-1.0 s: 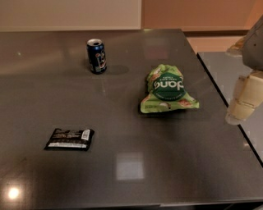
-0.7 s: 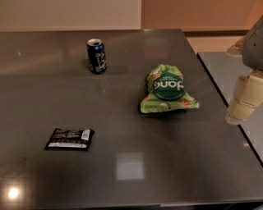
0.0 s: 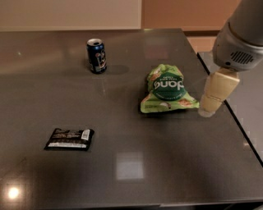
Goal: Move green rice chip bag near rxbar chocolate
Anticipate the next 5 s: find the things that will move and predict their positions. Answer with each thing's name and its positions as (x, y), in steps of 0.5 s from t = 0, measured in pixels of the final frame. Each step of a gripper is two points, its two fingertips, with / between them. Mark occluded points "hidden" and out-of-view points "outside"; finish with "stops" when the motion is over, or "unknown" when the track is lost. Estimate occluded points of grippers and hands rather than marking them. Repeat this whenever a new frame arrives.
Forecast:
green rice chip bag: (168, 90) (168, 90) (168, 90) (168, 90) (168, 90) (168, 90) (168, 89) (165, 88) (156, 89) (140, 95) (125, 104)
robot gripper: (205, 114)/(217, 53) (180, 103)/(202, 52) (166, 94)/(200, 56) (157, 91)/(200, 64) (155, 94)/(195, 72) (156, 95)/(187, 78) (158, 93)/(180, 80) (158, 91)/(173, 80) (152, 90)/(163, 80) (138, 95)/(145, 85) (125, 102)/(129, 91)

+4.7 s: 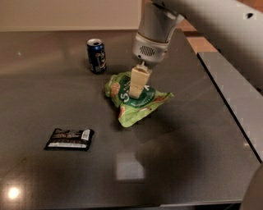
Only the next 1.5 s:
green rice chip bag: (135, 97) (120, 107) (106, 114) (105, 112)
robot gripper: (134, 97)/(140, 86) (120, 105)/(124, 94) (107, 110)/(111, 99) (104, 109)/(109, 95)

